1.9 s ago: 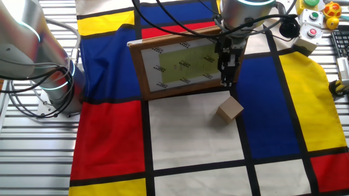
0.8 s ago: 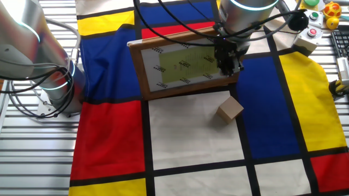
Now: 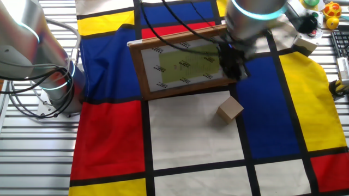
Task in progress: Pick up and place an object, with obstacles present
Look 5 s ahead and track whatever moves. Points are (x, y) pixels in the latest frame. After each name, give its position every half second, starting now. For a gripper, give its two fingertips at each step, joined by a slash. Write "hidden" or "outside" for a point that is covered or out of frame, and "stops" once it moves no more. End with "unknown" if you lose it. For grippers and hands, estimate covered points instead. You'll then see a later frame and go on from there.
robot gripper: (242, 78)/(225, 66) (254, 97)/(234, 83) (253, 103)/(234, 87) (252, 108)/(233, 90) (251, 112)/(232, 93) (250, 113)/(231, 94) (250, 113)/(230, 94) (251, 114)/(229, 93) (252, 114)/(228, 91) (248, 120)/(225, 100) (244, 121)/(222, 103)

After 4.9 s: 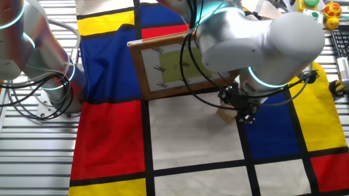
wooden cube: (230, 110) (231, 111) (236, 95) (240, 80) (245, 64) (246, 65) (247, 65) (247, 65) (247, 54) (243, 28) (237, 8)
robot gripper: (244, 121)/(222, 102) (242, 119)/(224, 104) (248, 103)/(230, 86) (255, 86)/(235, 69) (261, 70)/(240, 51) (262, 70)/(242, 51) (263, 70)/(242, 51) (263, 71)/(243, 51) (265, 59)/(243, 40) (262, 31)/(239, 14) (256, 13)/(233, 0)

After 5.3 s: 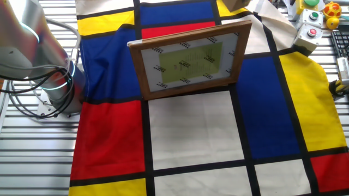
wooden cube: (237, 1) (235, 0) (233, 5) (230, 14) (227, 23) (225, 29) (225, 29) (225, 30) (225, 29) (226, 28) hidden
robot gripper: outside outside outside (242, 16)/(226, 4) (238, 26)/(223, 14) (235, 32)/(221, 20) (235, 33)/(220, 20) (235, 33)/(220, 20) (236, 32)/(221, 20) (236, 33)/(221, 21) (232, 41)/(218, 28)

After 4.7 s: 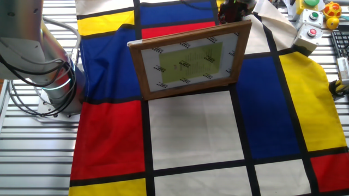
robot gripper: (233, 38)/(219, 26) (231, 42)/(216, 30) (230, 44)/(216, 31) (230, 44)/(216, 31) (230, 44)/(216, 31) (232, 42)/(216, 28) (238, 32)/(221, 19) (241, 27)/(224, 18) (239, 32)/(222, 22) (237, 38)/(220, 27) (236, 31)/(221, 21)

